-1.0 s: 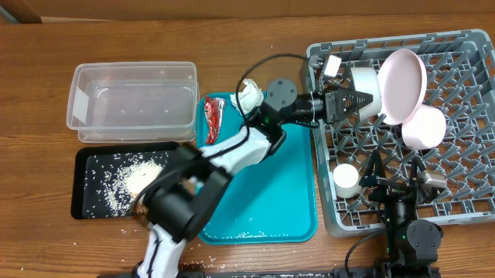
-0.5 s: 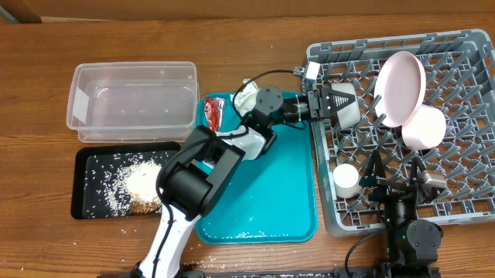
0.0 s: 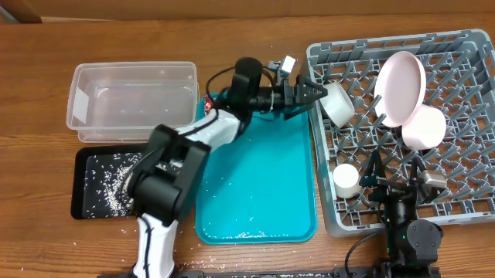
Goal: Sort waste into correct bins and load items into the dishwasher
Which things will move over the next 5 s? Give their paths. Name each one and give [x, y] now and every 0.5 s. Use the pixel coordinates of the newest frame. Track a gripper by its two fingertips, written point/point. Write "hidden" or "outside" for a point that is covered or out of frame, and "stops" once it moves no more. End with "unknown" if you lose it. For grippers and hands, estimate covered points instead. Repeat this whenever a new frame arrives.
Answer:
robot's left gripper: [313, 106]/[327, 93] [257, 106]/[289, 103] [232, 100]/[261, 102] [236, 102]/[260, 104] [240, 105]/[252, 107] [233, 91]/[233, 91] [167, 93]/[205, 86] [211, 116]/[238, 118] [207, 126]/[222, 125] [219, 114]/[219, 114] [154, 104]/[168, 97]

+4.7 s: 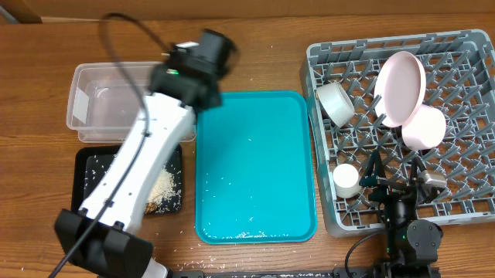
robot's left gripper: [188, 98]/[188, 98] [143, 118]/[178, 101] [128, 131]/[179, 118] [126, 153]/[179, 142] [102, 137]/[156, 130] [121, 154]/[166, 151] [143, 162]/[180, 159] [133, 167]/[169, 160] stops

